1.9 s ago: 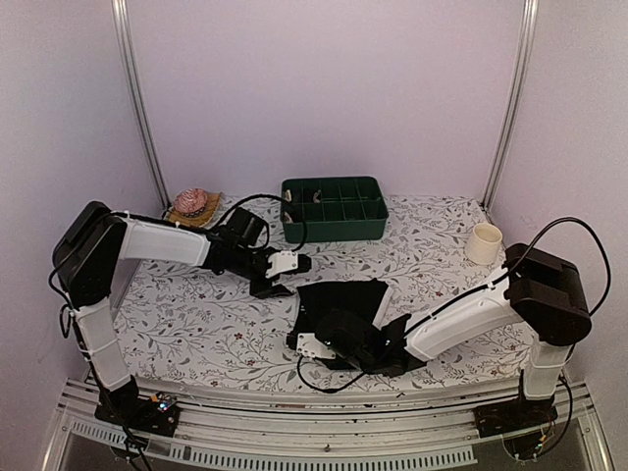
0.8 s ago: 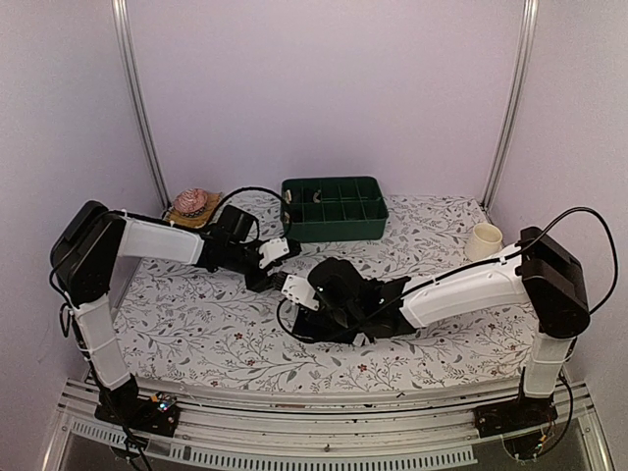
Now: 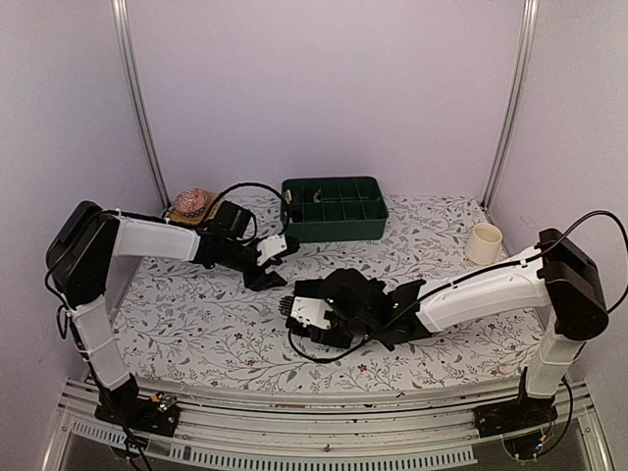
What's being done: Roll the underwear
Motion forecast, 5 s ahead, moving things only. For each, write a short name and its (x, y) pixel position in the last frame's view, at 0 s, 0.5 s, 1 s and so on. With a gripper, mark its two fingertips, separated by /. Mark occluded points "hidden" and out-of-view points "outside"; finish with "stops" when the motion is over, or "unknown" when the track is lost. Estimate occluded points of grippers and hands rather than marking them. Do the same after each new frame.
robot's left gripper: (280, 263)/(284, 283) (288, 279)/(290, 301) (291, 293)/(292, 317) (291, 294)/(293, 318) (295, 297)/(295, 322) (304, 309)/(304, 336) (305, 325)/(302, 348) (304, 308)/(297, 347) (303, 302)/(303, 325) (308, 301)/(309, 322) (315, 315)/(315, 334)
robot's right gripper: (311, 330)/(317, 305) (342, 359)/(345, 337) (357, 341)/(358, 337) (364, 333)/(364, 332) (370, 328)/(370, 328) (375, 318)/(375, 317) (377, 332)/(380, 323) (374, 315)/(393, 284) (379, 283)/(401, 263) (377, 289)/(395, 273) (381, 283)/(399, 268)

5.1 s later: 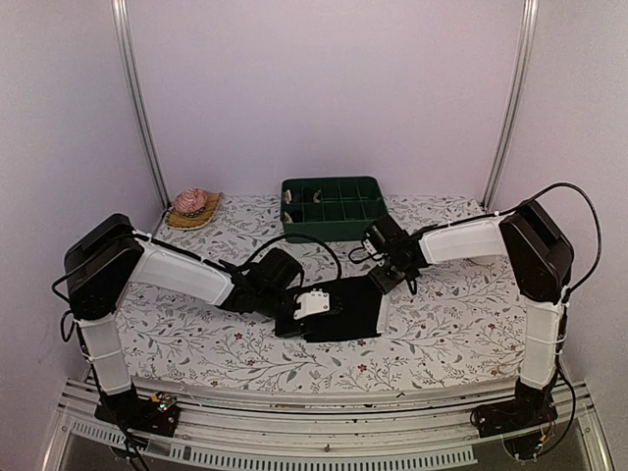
black underwear with white waistband: (344, 309) (344, 305) (344, 305) (345, 306) (345, 307) (344, 307) (345, 307) (345, 306) (343, 306) (334, 305) (331, 306)
robot's left gripper: (315, 315)/(315, 334) (316, 311)/(317, 332) (314, 302)/(316, 334) (312, 304)/(313, 337) (311, 307)/(311, 340) (306, 269)/(308, 311) (312, 328)/(303, 365) (323, 327)/(318, 352) (320, 338)/(320, 339) (307, 327)/(307, 328) (306, 327)/(306, 327)
robot's right gripper: (381, 281)/(400, 266) (378, 272)/(399, 256) (377, 289)/(404, 268) (380, 330)/(400, 311) (395, 329)/(415, 311) (381, 301)/(409, 278) (389, 298)/(415, 272) (394, 284)/(423, 261) (389, 287)/(418, 262) (378, 342)/(393, 300) (353, 352)/(357, 315)

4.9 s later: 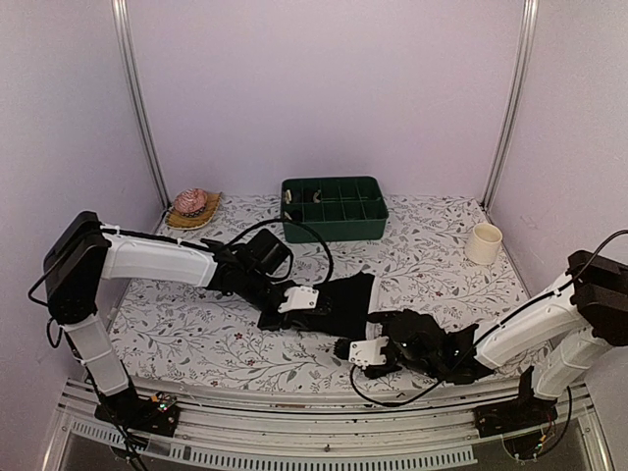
black underwear with white waistband: (332, 306) (330, 306) (329, 307) (320, 317) (316, 317) (320, 314) (322, 313) (323, 310) (326, 306) stops
robot's left gripper: (306, 326)/(306, 326) (304, 328)/(304, 328) (300, 328)/(300, 329) (290, 340)/(290, 341) (280, 333)/(280, 334) (282, 306)/(282, 306) (287, 295)/(287, 296) (291, 294)/(291, 294) (291, 277)/(289, 291) (288, 236)/(290, 256) (296, 286)/(296, 288)
robot's right gripper: (357, 355)/(361, 317) (333, 340)/(338, 307) (358, 333)/(359, 329) (351, 344)/(351, 344) (342, 343)/(342, 342) (340, 333)/(340, 331) (345, 322)/(345, 320) (351, 314)/(351, 312) (357, 305)/(360, 294) (365, 282)/(372, 267) (356, 288)/(357, 286)

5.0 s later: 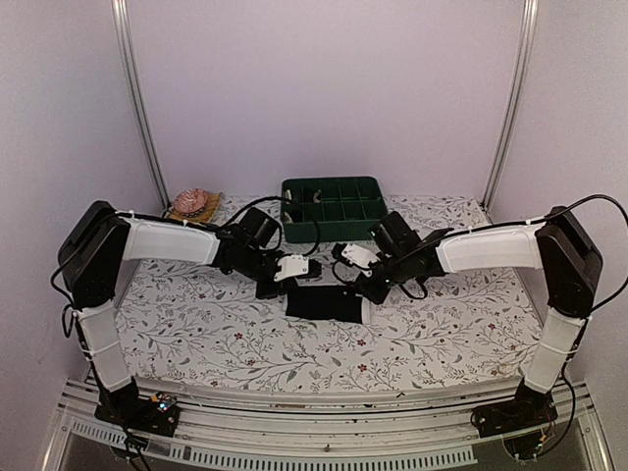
black underwear with white waistband: (328, 304) (328, 304) (329, 303) (331, 302) (337, 299) (353, 281) (351, 280) (343, 281) (332, 283) (327, 285) (326, 286)
robot's left gripper: (296, 288)/(296, 290) (297, 299)/(297, 299) (293, 267)/(296, 289) (287, 261)/(293, 299) (284, 281)/(290, 316) (310, 239)/(319, 272) (291, 241)/(300, 279) (277, 268)/(283, 306) (268, 250)/(278, 289) (269, 256)/(278, 295) (261, 249)/(275, 284)
robot's right gripper: (355, 289)/(356, 288) (352, 305)/(353, 304) (354, 294)/(362, 283) (365, 280)/(393, 257) (389, 273)/(422, 253) (387, 277)/(420, 258) (380, 289)/(409, 280) (366, 305)/(392, 296) (307, 350)/(332, 330) (341, 335)/(355, 294) (328, 338)/(323, 301)

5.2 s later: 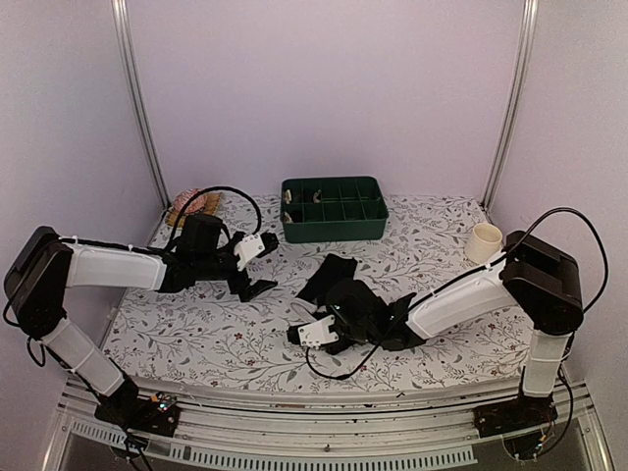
black underwear with white waistband: (326, 286) (325, 284) (325, 286) (327, 290) (330, 293) (333, 296) (335, 299) stops
robot's left gripper: (261, 249)/(275, 284) (262, 250)/(276, 285) (265, 255)/(276, 291) (282, 278)/(282, 323) (310, 312)/(300, 352) (331, 310)/(324, 342) (331, 323)/(328, 341) (335, 332)/(335, 334) stops
robot's right gripper: (322, 334)/(316, 302) (315, 327)/(313, 319) (319, 324)/(319, 324) (329, 342)/(329, 342) (345, 332)/(345, 332) (344, 326)/(345, 326) (347, 325)/(348, 325) (347, 325)/(351, 326) (373, 309)/(388, 299) (356, 355)/(363, 330) (336, 351)/(336, 334)

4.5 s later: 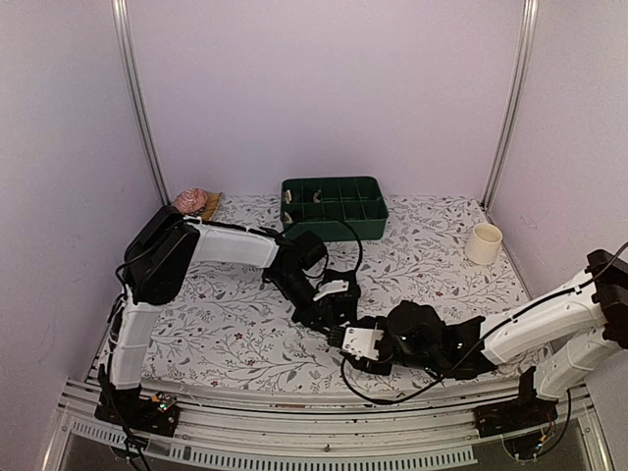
black underwear with white waistband: (336, 303) (336, 304) (335, 304) (332, 303) (329, 301) (331, 304) (335, 309) (336, 311) stops
robot's left gripper: (333, 334)/(333, 335) (330, 333)/(330, 334) (330, 334)/(330, 335) (328, 331)/(327, 335) (318, 293)/(309, 317) (285, 307)/(277, 343) (316, 316)/(304, 352) (326, 327)/(316, 352) (322, 337)/(322, 340) stops
robot's right gripper: (342, 351)/(347, 327) (338, 349)/(338, 331) (339, 341)/(340, 325) (337, 335)/(337, 332) (334, 337)/(334, 335) (338, 338)/(338, 337) (337, 343)/(337, 343) (338, 345)/(338, 344) (338, 345)/(338, 344) (356, 339)/(362, 327) (354, 362)/(358, 334)

